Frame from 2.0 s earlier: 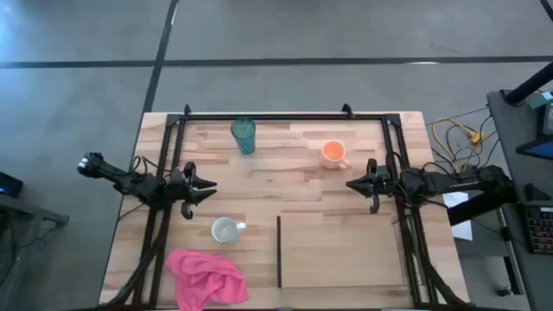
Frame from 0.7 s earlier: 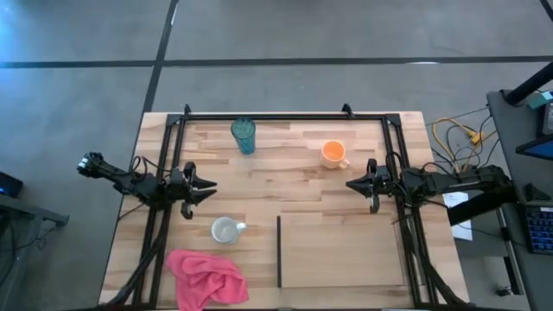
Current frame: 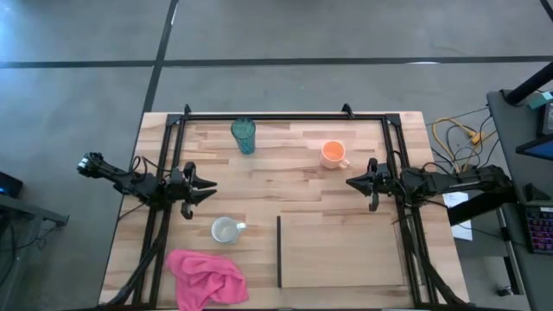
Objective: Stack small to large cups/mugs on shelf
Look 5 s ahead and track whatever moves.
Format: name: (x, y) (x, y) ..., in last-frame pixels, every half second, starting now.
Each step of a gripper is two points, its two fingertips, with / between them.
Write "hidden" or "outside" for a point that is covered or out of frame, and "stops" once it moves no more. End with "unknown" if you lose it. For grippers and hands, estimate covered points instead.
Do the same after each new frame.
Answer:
robot's left gripper: (217, 186)/(217, 191) (216, 181)/(216, 187) (204, 168)/(202, 173) (194, 160)/(192, 164) (194, 160)/(192, 164) (196, 158)/(194, 163) (198, 153)/(198, 159) (199, 154)/(201, 160) (213, 156)/(215, 161) (232, 137)/(235, 142) (243, 129)/(245, 133)
robot's right gripper: (346, 181)/(346, 181) (348, 170)/(348, 170) (346, 160)/(346, 160) (331, 153)/(331, 153) (322, 160)/(323, 158) (319, 171)/(321, 166) (328, 168)/(330, 165) stops

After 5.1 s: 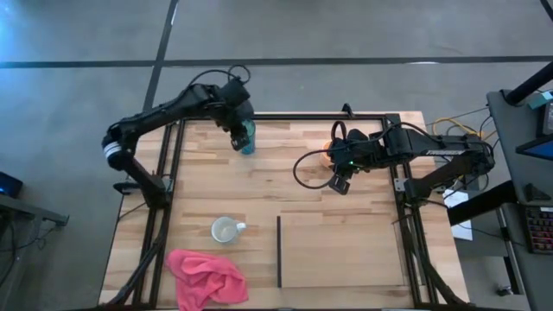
teal plastic cup: (244, 136) (244, 136) (244, 136) (244, 136) (244, 136) (249, 138) (268, 150) (286, 175) (294, 203) (298, 229) (301, 249)
robot's left gripper: (245, 130)/(247, 134) (248, 132)/(250, 136) (249, 131)/(250, 135) (247, 132)/(249, 136) (249, 134)/(250, 136) (251, 138)/(251, 138) (271, 147)/(271, 147) (278, 182)/(278, 182) (285, 213)/(285, 213) (292, 245)/(292, 245) (297, 254)/(297, 254)
robot's right gripper: (329, 167)/(331, 162) (329, 166)/(331, 162) (329, 166)/(331, 162) (329, 166)/(331, 162) (329, 166)/(331, 162) (329, 166)/(331, 162) (329, 163)/(331, 159) (329, 163)/(331, 159) (329, 163)/(331, 159) (330, 166)/(332, 162) (335, 187)/(336, 184)

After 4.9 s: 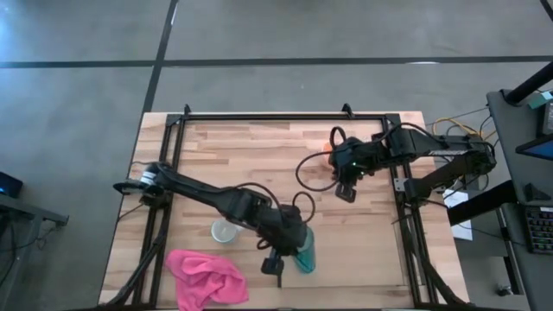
robot's left gripper: (297, 255)/(297, 255) (296, 252)/(296, 252) (295, 252)/(295, 252) (295, 251)/(295, 251) (299, 253)/(299, 253) (304, 255)/(304, 256) (305, 257)/(305, 260) (307, 259)/(306, 262) (307, 259)/(307, 262) (300, 254)/(299, 257) (254, 234)/(254, 237)
robot's right gripper: (332, 180)/(333, 176) (344, 216)/(344, 216) (332, 240)/(332, 240) (325, 254)/(325, 254) (316, 264)/(316, 264) (315, 261)/(315, 261) (314, 259)/(314, 259) (314, 260)/(314, 260) (317, 261)/(317, 261) (327, 260)/(327, 260) (328, 258)/(328, 258)

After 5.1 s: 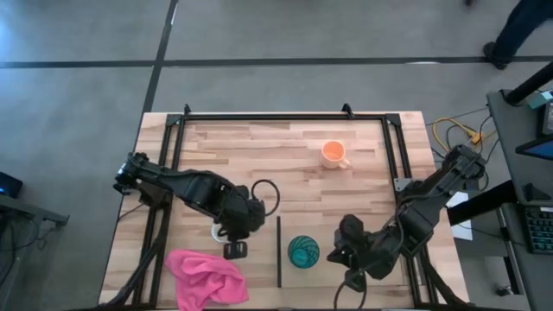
white patterned mug: (226, 230) (226, 230) (226, 230) (226, 230) (226, 230) (226, 230) (226, 230) (226, 230) (229, 229) (235, 228) (250, 220)
robot's left gripper: (248, 232)/(248, 235) (234, 229)/(235, 232) (225, 222)/(225, 225) (231, 218)/(230, 221) (229, 217)/(228, 220) (231, 218)/(230, 220) (229, 215)/(227, 222) (231, 216)/(229, 223) (236, 219)/(235, 222) (238, 218)/(238, 218) (244, 209)/(244, 209)
robot's right gripper: (327, 258)/(327, 257) (320, 249)/(320, 242) stops

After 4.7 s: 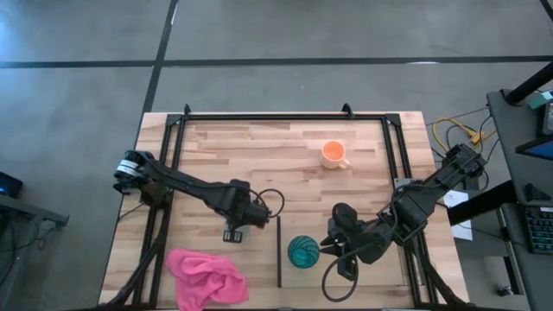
white patterned mug: (238, 227) (259, 216) (280, 205) (305, 203) (330, 221) (339, 237) (338, 239) (341, 243) (346, 243) stops
robot's left gripper: (241, 215)/(241, 215) (247, 203)/(247, 203) (268, 187)/(268, 187) (303, 182)/(303, 182) (326, 206)/(326, 206) (334, 221)/(334, 221) (336, 225)/(336, 225) (338, 229)/(338, 229) (342, 230)/(342, 230) (343, 229)/(343, 229) (343, 234)/(343, 234)
robot's right gripper: (321, 249)/(321, 245) (321, 249)/(321, 245) (327, 242)/(327, 238) (344, 215)/(345, 212) (366, 193)/(367, 190) (369, 208)/(369, 206) (360, 229)/(360, 223) (357, 230)/(357, 221) (357, 231)/(357, 222) (357, 234)/(356, 225) (355, 235)/(354, 226)

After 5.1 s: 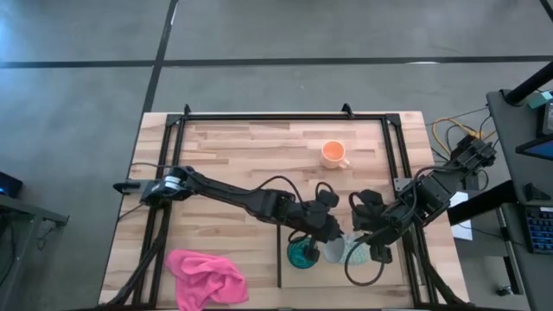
white patterned mug: (347, 248) (347, 247) (345, 246) (343, 245) (342, 244) (339, 243) (336, 244) (335, 246) (334, 246) (336, 244) (338, 241)
robot's left gripper: (344, 234)/(344, 234) (344, 233)/(344, 233) (343, 232)/(343, 232) (342, 229)/(342, 229) (342, 227)/(342, 228) (338, 228)/(338, 228) (339, 227)/(338, 229) (342, 224)/(341, 227) (342, 222)/(342, 226) (344, 217)/(344, 221) (345, 211)/(344, 215)
robot's right gripper: (355, 240)/(354, 231) (353, 238)/(352, 231) (350, 234)/(350, 229) (350, 233)/(350, 229) (350, 234)/(350, 226) (346, 233)/(346, 230) (345, 233)/(345, 230) (344, 234)/(344, 231) (340, 233)/(341, 231) (342, 231)/(342, 228) (344, 227)/(345, 225)

